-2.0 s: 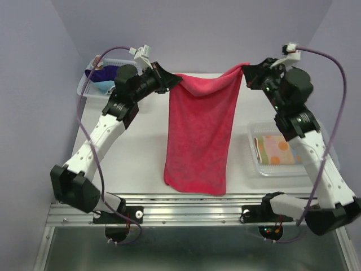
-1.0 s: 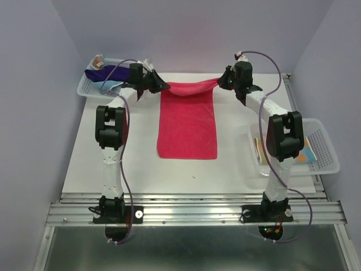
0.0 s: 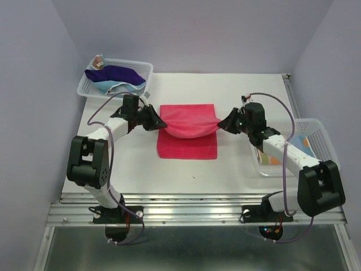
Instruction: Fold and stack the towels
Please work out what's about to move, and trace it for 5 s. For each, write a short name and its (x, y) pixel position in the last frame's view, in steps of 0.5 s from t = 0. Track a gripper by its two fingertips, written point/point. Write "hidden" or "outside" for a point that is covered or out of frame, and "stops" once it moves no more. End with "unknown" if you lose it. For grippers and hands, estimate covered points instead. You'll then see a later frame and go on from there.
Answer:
robot's left gripper: (166, 125)/(166, 125) (162, 134)/(162, 134) (168, 125)/(170, 125) (163, 129)/(173, 125) (166, 140)/(176, 136) (168, 140)/(177, 137) (171, 139)/(174, 138) (169, 137)/(172, 136) (172, 136)/(172, 136) (167, 146)/(167, 146) (166, 147)/(166, 147)
robot's right gripper: (217, 124)/(217, 124) (219, 138)/(219, 138) (220, 142)/(220, 142) (221, 135)/(221, 135) (221, 135)/(221, 135) (220, 134)/(220, 134) (221, 134)/(221, 134) (220, 133)/(220, 133) (220, 133)/(220, 133) (218, 138)/(218, 138) (218, 145)/(218, 145)

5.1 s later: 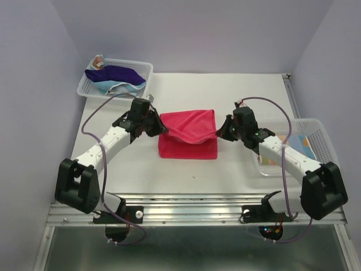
red towel: (188, 134) (188, 116) (187, 111) (187, 120) (188, 127) (188, 130) (188, 132) stops
robot's left gripper: (167, 130)/(167, 130) (166, 74)/(166, 74) (163, 62)/(163, 62) (162, 96)/(162, 96) (161, 119)/(161, 119) (161, 133)/(161, 133) (161, 150)/(161, 150) (153, 146)/(168, 141) (161, 107)/(176, 103) (160, 106)/(168, 104) (166, 107)/(166, 107)
robot's right gripper: (217, 132)/(217, 132) (216, 73)/(216, 73) (215, 65)/(215, 65) (213, 87)/(213, 87) (214, 119)/(214, 119) (217, 135)/(217, 135) (216, 149)/(216, 149) (211, 147)/(226, 150) (209, 112)/(225, 113) (213, 107)/(224, 108) (212, 107)/(218, 107)

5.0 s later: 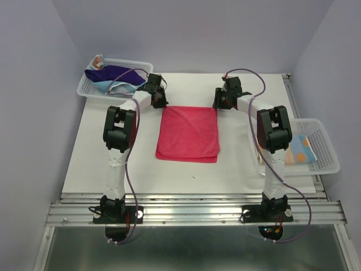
red towel: (188, 134) (188, 134) (188, 135) (188, 139) (188, 142) (188, 145) (187, 146) (188, 146) (202, 144) (227, 140) (241, 139)
robot's left gripper: (166, 107)/(166, 107) (166, 109)/(166, 109) (165, 108)/(165, 108) (164, 127)/(164, 127) (162, 132)/(162, 132) (158, 143)/(159, 143) (146, 149)/(161, 142) (144, 150)/(159, 143) (143, 150)/(158, 143) (139, 150)/(155, 143) (138, 148)/(154, 141)
robot's right gripper: (212, 107)/(218, 107) (214, 111)/(214, 111) (214, 111)/(214, 111) (215, 128)/(215, 128) (216, 139)/(216, 139) (214, 149)/(214, 149) (211, 150)/(222, 150) (210, 149)/(215, 149) (225, 143)/(225, 143) (247, 128)/(247, 128) (257, 126)/(257, 126)

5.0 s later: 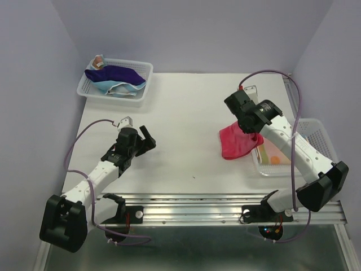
red towel: (240, 139) (252, 139) (263, 138) (267, 139) (271, 140) (279, 145) (283, 148) (284, 147) (291, 148) stops
robot's left gripper: (138, 148)/(154, 141) (138, 148)/(154, 141) (138, 149)/(154, 142) (138, 149)/(153, 142) (137, 149)/(153, 142) (137, 148)/(153, 141) (137, 150)/(153, 144) (137, 151)/(153, 144) (137, 149)/(152, 142) (122, 105)/(138, 95) (113, 84)/(128, 76)
robot's right gripper: (257, 126)/(257, 126) (273, 125)/(273, 125) (292, 134)/(292, 134) (300, 139)/(300, 139) (305, 141)/(305, 141) (310, 140)/(310, 140) (313, 135)/(313, 135) (313, 133)/(316, 132) (313, 132)/(334, 132) (247, 79)/(268, 79) (222, 95)/(237, 97)

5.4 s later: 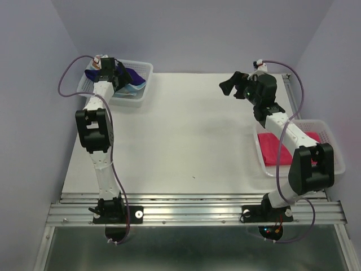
light blue polka-dot towel: (116, 82) (116, 83) (118, 84) (125, 82) (156, 85) (212, 129) (203, 150) stops
purple towel: (115, 75) (115, 75) (119, 78) (127, 84) (125, 87) stops
robot's left gripper: (116, 90)/(129, 81) (118, 88)/(128, 81) (121, 84)/(121, 84) (107, 54)/(107, 54) (175, 52)/(175, 52) (161, 122)/(176, 119) (145, 151)/(160, 143) (155, 165)/(168, 161) (165, 162)/(172, 160) (173, 157)/(173, 157) (165, 162)/(165, 162)
robot's right gripper: (220, 84)/(234, 86) (220, 83)/(234, 85) (222, 86)/(236, 88) (225, 102)/(239, 104) (234, 110)/(248, 112) (243, 117)/(259, 122) (211, 142)/(227, 143) (203, 156)/(220, 156) (204, 157)/(219, 157) stops

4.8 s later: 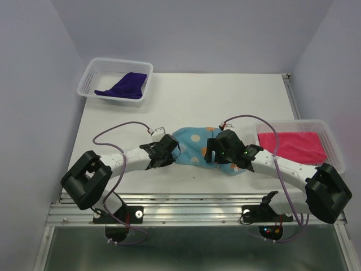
light blue polka-dot towel: (205, 150) (204, 151) (204, 151) (204, 151) (209, 149) (216, 148) (221, 149) (222, 152) (224, 151) stops
robot's left gripper: (169, 160)/(169, 160) (164, 163)/(164, 163) (165, 163)/(165, 163) (166, 160)/(166, 160) (170, 139)/(170, 139) (159, 84)/(159, 84) (165, 125)/(165, 125) (182, 143)/(182, 143) (195, 150)/(201, 150) (202, 157)/(209, 158) (208, 158)/(208, 158)
robot's right gripper: (205, 157)/(220, 157) (206, 161)/(217, 161) (208, 164)/(218, 164) (213, 165)/(215, 165) (214, 145)/(214, 145) (226, 93)/(226, 93) (213, 136)/(213, 136) (249, 142)/(249, 142) (252, 143)/(252, 143) (248, 142)/(248, 142) (247, 143)/(247, 143)

